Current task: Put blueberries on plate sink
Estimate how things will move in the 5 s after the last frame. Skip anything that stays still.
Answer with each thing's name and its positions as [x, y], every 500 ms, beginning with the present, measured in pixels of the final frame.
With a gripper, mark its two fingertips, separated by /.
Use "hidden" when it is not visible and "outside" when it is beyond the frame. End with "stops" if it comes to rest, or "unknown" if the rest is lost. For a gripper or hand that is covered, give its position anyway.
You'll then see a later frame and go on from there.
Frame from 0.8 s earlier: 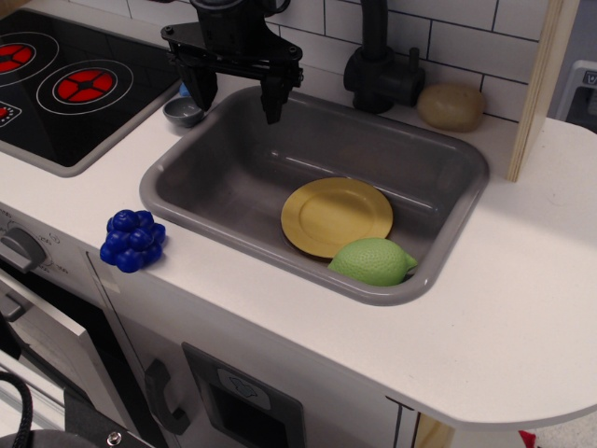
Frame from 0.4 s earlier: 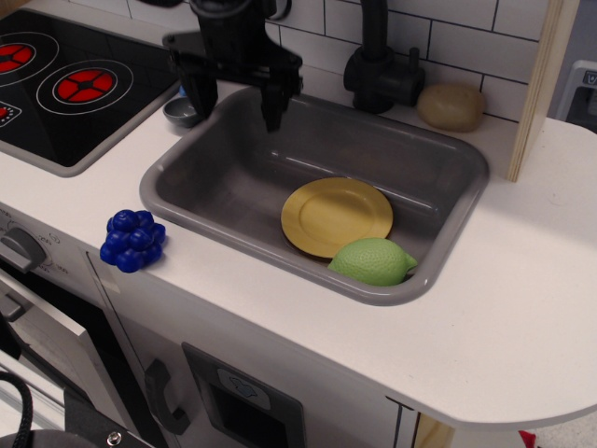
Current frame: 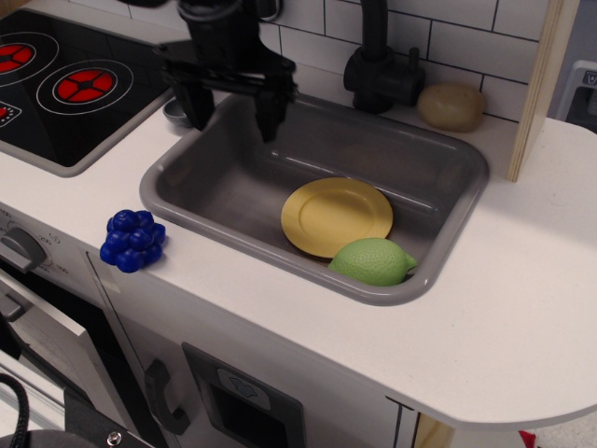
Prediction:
blue toy blueberry cluster: [132, 241] [132, 241] [132, 241] [132, 241] [132, 241] [132, 241] [136, 241] [150, 235] [188, 186] [246, 167] [312, 176]
black gripper: [201, 129]/[268, 141] [143, 129]/[217, 139] [96, 158]/[169, 174] [76, 202]/[147, 224] [76, 229]/[147, 254] [87, 238]/[158, 261] [102, 243]/[169, 264] [123, 234]/[184, 252] [158, 189]/[223, 200] [215, 174]/[280, 177] [284, 184]/[343, 184]

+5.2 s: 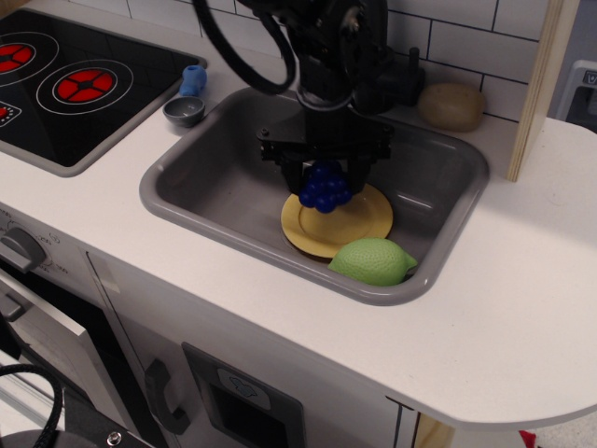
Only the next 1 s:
blue toy blueberry cluster: [325, 187] [329, 204] [329, 207]
black gripper: [296, 193]/[355, 192] [303, 200]/[370, 198] [301, 170]/[374, 166]

